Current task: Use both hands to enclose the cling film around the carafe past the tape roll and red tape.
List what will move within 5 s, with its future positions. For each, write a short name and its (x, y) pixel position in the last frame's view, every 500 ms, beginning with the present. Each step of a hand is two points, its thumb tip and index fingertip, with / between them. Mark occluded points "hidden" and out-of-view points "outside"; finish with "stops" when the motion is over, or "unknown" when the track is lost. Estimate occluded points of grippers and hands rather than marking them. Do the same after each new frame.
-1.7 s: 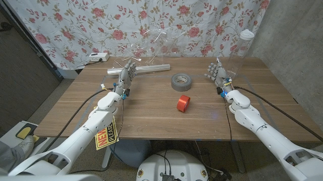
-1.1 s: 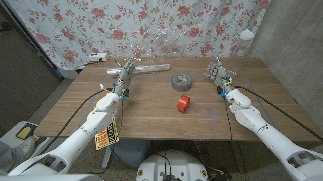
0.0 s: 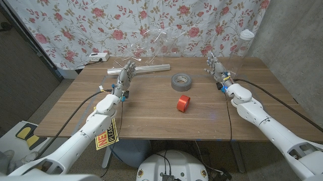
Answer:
right hand: (204, 69)/(209, 57) (204, 64)/(209, 55) (204, 58)/(210, 53) (203, 54)/(210, 51) (202, 56)/(211, 50) (201, 58)/(211, 51) (206, 56)/(214, 49) (208, 53)/(217, 44) (209, 47)/(220, 37) (212, 43)/(222, 31) (213, 40)/(224, 25)

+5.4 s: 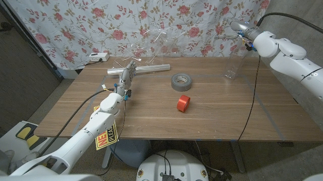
right hand: (215, 38)/(225, 21) (216, 35)/(228, 17) (219, 33)/(231, 18) (222, 33)/(234, 19) (225, 32)/(237, 21) (228, 31)/(240, 22) (229, 33)/(241, 23) (229, 35)/(241, 25) (230, 36)/(240, 26) (231, 37)/(240, 28) (232, 37)/(239, 29)

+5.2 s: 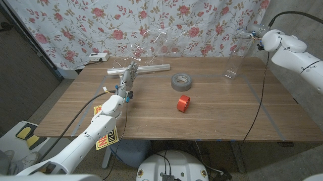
clear carafe with white lid: (239, 54) (239, 54) (239, 54) (238, 55) (238, 55) (235, 53) (233, 51) (229, 49) (227, 47) (226, 45) (224, 42)
right hand: (232, 37)/(239, 29) (233, 39)/(238, 31) (233, 41)/(238, 32) (235, 43)/(236, 34) (235, 43)/(236, 34) (235, 39)/(237, 31) (236, 36)/(238, 28) (239, 33)/(239, 26) (240, 30)/(241, 24) stops

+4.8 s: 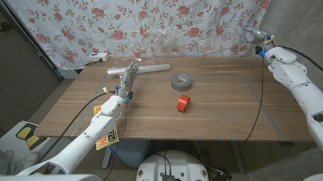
left hand: (135, 67)/(133, 61) (135, 67)/(133, 62) (135, 67)/(133, 62) (133, 66)/(131, 60) (131, 64)/(129, 58) (128, 62)/(127, 57) (125, 60)/(126, 56) (123, 57)/(124, 55) (125, 53)/(121, 54) (125, 50)/(120, 49) (125, 52)/(119, 47)

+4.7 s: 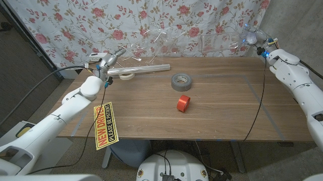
left hand: (125, 50)/(120, 49) (126, 53)/(118, 46) (128, 56)/(120, 47) (127, 58)/(120, 47) (126, 61)/(120, 49) (125, 64)/(119, 51) (125, 65)/(120, 53) (126, 66)/(121, 55) (126, 68)/(121, 56) (125, 69)/(121, 58) (125, 71)/(121, 59)

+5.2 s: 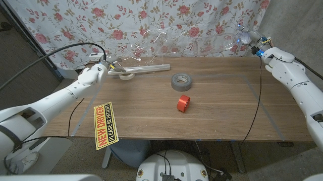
cling film roll: (139, 69) (139, 69) (139, 69) (139, 69) (139, 69) (139, 70) (140, 70) (140, 71) (141, 69) (144, 64) (146, 62)
left hand: (126, 71)/(122, 60) (128, 73)/(124, 61) (129, 74)/(125, 63) (129, 75)/(125, 66) (128, 77)/(125, 67) (126, 78)/(126, 68) (126, 79)/(126, 68) (126, 80)/(128, 69) (129, 78)/(130, 65) (129, 74)/(130, 62) (129, 73)/(131, 60)

